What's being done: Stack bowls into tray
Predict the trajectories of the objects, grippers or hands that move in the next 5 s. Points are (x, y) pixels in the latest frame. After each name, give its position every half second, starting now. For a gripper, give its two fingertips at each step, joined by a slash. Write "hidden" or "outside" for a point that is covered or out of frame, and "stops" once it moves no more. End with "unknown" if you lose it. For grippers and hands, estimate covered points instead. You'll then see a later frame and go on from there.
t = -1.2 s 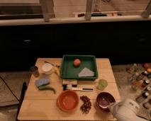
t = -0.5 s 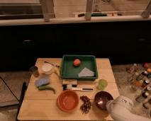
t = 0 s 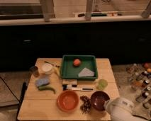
dark purple bowl: (100, 101) (98, 100) (95, 100) (93, 99) (90, 99) (88, 98) (85, 98) (83, 97) (80, 96) (76, 95) (73, 94)
robot's right gripper: (106, 106)/(105, 105) (105, 103)/(104, 103) (98, 101)/(97, 100) (92, 97)/(91, 97) (90, 99)/(89, 98) (89, 99)/(88, 99) (89, 99)/(88, 99) (89, 99)/(88, 98) (89, 99)/(87, 98) (90, 99)/(86, 98) (84, 96)/(83, 96)

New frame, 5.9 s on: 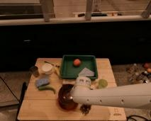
dark purple bowl: (68, 94) (68, 96) (68, 99) (69, 100) (69, 101) (69, 101) (69, 101) (69, 98) (69, 96) (69, 94) (69, 92)
orange bowl: (68, 101) (68, 101) (68, 101) (68, 101) (68, 101) (68, 101) (68, 101) (68, 99) (68, 97) (68, 95) (68, 93)
robot's right gripper: (75, 95)/(74, 95) (78, 97)/(70, 96) (81, 97)/(64, 96) (81, 97)/(64, 96) (81, 97)/(64, 96) (80, 98)/(64, 96) (80, 99)/(65, 96) (79, 100)/(64, 96) (75, 99)/(69, 97) (72, 98)/(71, 98) (73, 96)/(72, 96)

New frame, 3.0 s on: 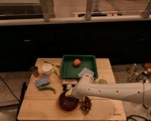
dark purple bowl: (69, 101) (69, 98) (69, 96) (69, 94) (69, 92) (69, 90) (68, 88) (68, 86) (68, 83) (68, 81) (68, 80)
orange bowl: (68, 101) (68, 99) (68, 97) (68, 95) (68, 93) (68, 91) (68, 88) (68, 86) (68, 84) (68, 82) (68, 81)
robot's right gripper: (80, 99)/(65, 96) (79, 100)/(64, 96) (75, 99)/(69, 97) (72, 98)/(71, 98) (73, 96)/(72, 96) (72, 93)/(71, 93) (73, 90)/(72, 90) (73, 87)/(72, 87) (73, 85)/(72, 85) (74, 82)/(73, 82) (76, 80)/(75, 80)

